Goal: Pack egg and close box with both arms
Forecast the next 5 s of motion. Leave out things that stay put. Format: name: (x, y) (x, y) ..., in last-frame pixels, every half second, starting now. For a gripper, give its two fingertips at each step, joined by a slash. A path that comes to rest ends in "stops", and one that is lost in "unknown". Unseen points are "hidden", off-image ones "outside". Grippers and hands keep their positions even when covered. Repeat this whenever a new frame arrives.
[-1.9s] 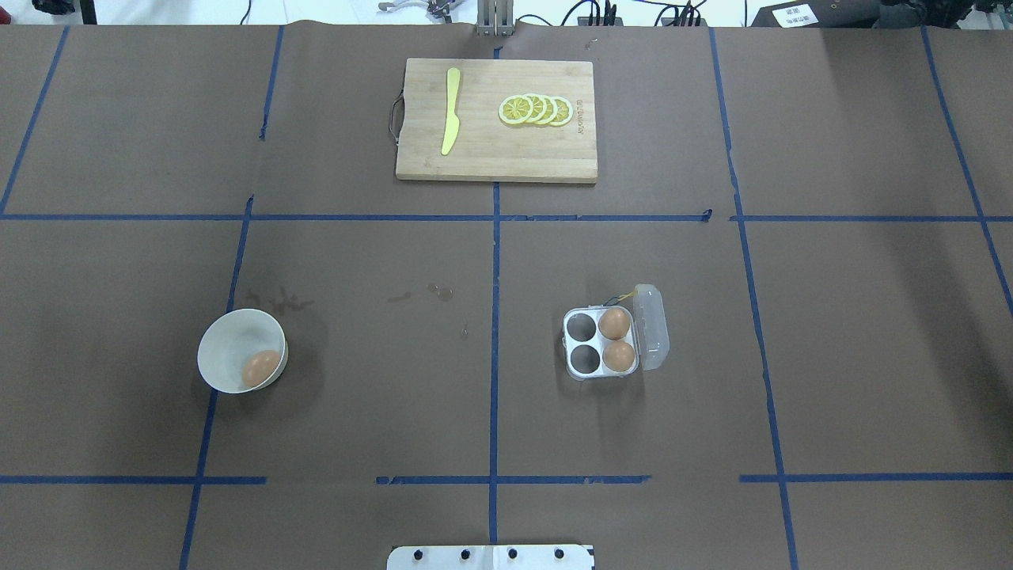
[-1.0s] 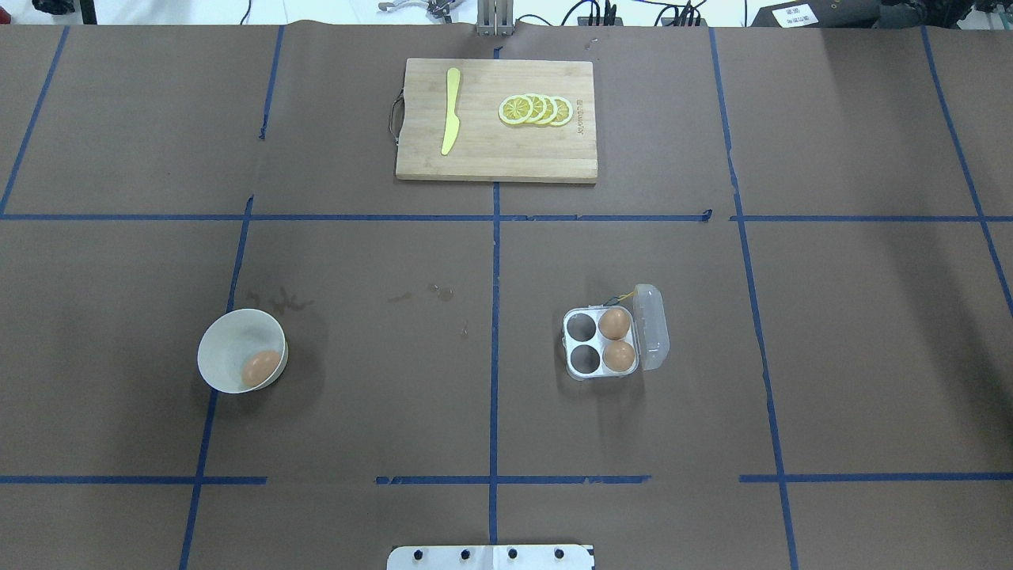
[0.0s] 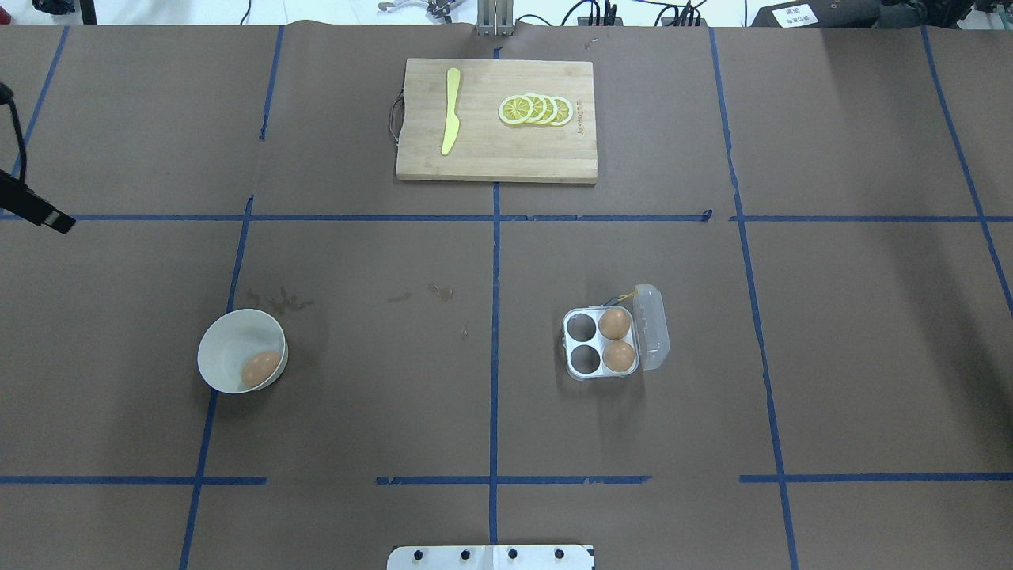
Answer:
robot's left gripper: (33, 201)/(71, 228) (143, 264)/(171, 293) (210, 323)/(233, 349) (232, 349)/(251, 372) (239, 348)/(258, 371) (241, 349)/(259, 370) (244, 348)/(262, 369) (248, 353)/(265, 374) stops

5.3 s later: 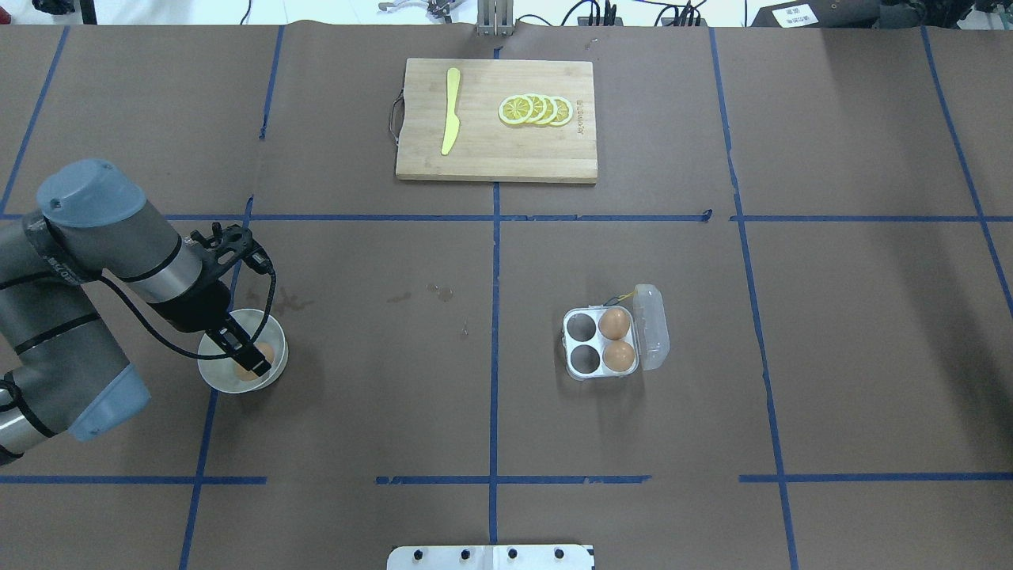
brown egg: (253, 361) (247, 291) (315, 264) (392, 277) (473, 306) (541, 330) (579, 343) (590, 347) (590, 354) stops
robot's left gripper: (251, 353)/(265, 370) (237, 282)/(253, 297) (298, 247)/(324, 253) (389, 265)/(417, 269) (471, 298)/(500, 305) (533, 322)/(562, 330) (570, 333)/(600, 342) (578, 333)/(608, 342) (578, 336)/(608, 345) (568, 333)/(616, 348) (545, 316)/(605, 333)

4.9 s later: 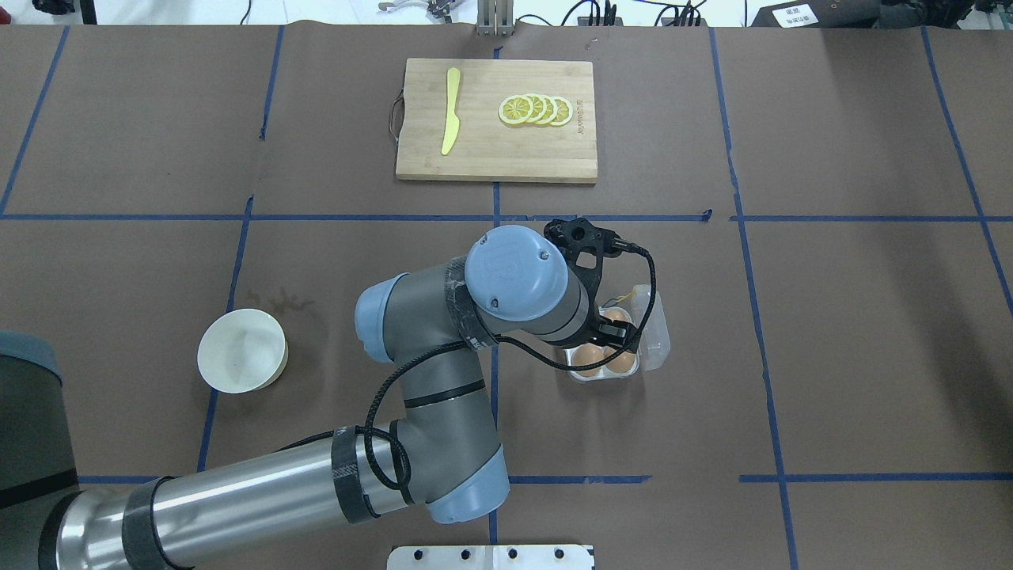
robot's left gripper: (555, 324)/(615, 342) (459, 276)/(517, 291) (375, 213)/(432, 229) (355, 199)/(411, 215) (345, 191)/(401, 206) (272, 162)/(328, 181) (120, 118)/(176, 146) outside outside outside outside
robot's right gripper: outside (933, 216)/(983, 212) (772, 264)/(799, 266) (648, 290)/(648, 290) (560, 293)/(560, 293) (663, 243)/(670, 246) (827, 197)/(876, 205) (981, 180)/outside outside outside outside

